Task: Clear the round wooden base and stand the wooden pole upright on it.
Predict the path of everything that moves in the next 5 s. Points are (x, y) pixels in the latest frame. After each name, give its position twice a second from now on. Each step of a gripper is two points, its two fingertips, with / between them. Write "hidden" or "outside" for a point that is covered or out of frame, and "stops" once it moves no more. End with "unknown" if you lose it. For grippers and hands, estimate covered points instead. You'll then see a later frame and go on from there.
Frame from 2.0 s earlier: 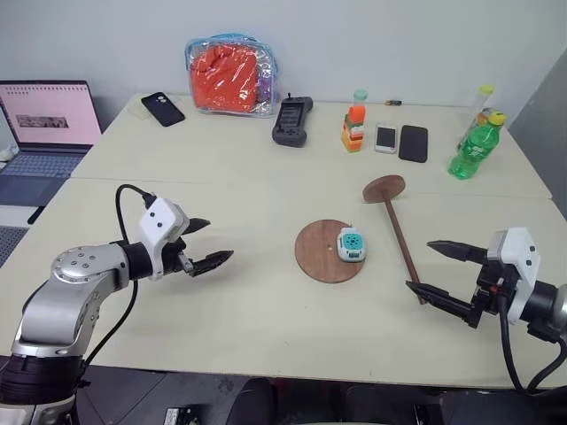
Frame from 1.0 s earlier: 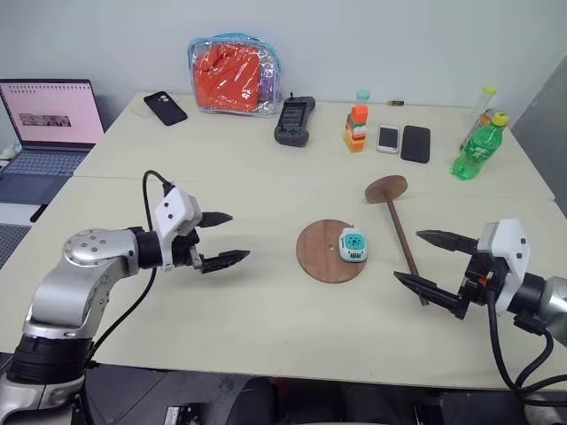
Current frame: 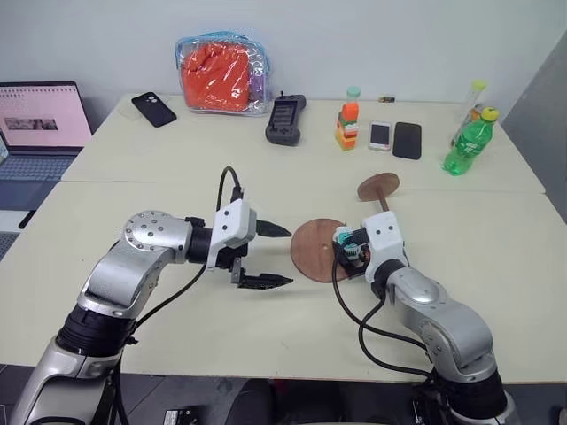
white and teal power adapter: (351, 244) (348, 240) (388, 227) (514, 244) (512, 256) (508, 256) (508, 256) hidden hidden hidden hidden
wooden pole with disc top: (392, 219) (392, 219) (392, 219) (392, 219) (392, 219) (392, 219) (392, 219) (392, 219) (390, 218) (377, 206) (349, 182)
left gripper: (291, 235)/(294, 280) (294, 234)/(297, 279) (316, 225)/(322, 271) (377, 210)/(387, 257) (388, 210)/(399, 257) (349, 212)/(358, 256) (303, 219)/(311, 259) (313, 231)/(320, 273) (314, 230)/(322, 273) (301, 225)/(311, 267) (289, 229)/(298, 270)
right gripper: (352, 236)/(332, 244) (352, 233)/(328, 244) (397, 226)/(371, 234) (516, 236)/(489, 242) (522, 233)/(491, 238) (512, 198)/(473, 205) (422, 185)/(387, 215) (398, 199)/(375, 221) (394, 205)/(379, 223) (379, 200)/(368, 214) (347, 183)/(337, 194)

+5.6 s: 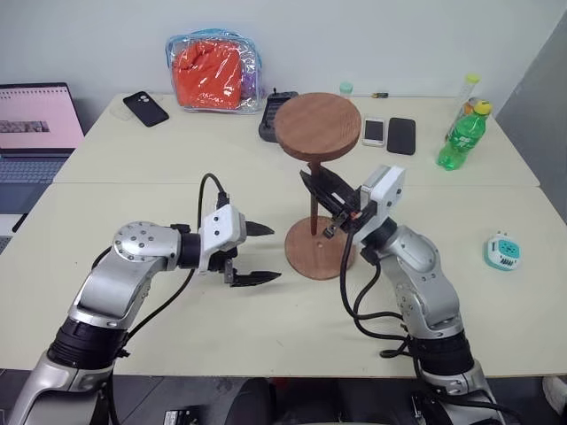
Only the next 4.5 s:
wooden pole with disc top: (316, 152) (319, 162) (323, 168) (322, 169) (322, 174) (329, 179) (331, 180) (334, 182) (332, 177) (331, 174)
left gripper: (275, 233)/(282, 274) (274, 233)/(281, 274) (274, 233)/(282, 274) (275, 233)/(283, 274) (275, 234)/(283, 274) (275, 232)/(282, 273) (272, 225)/(280, 266) (271, 219)/(280, 261) stops
right gripper: (309, 164)/(299, 171) (313, 172)/(303, 178) (318, 178)/(308, 184) (317, 179)/(307, 185) (318, 183)/(307, 188) (324, 188)/(312, 193) (324, 190)/(315, 196) (325, 192)/(317, 198) (331, 215)/(313, 230) (356, 237)/(335, 269)

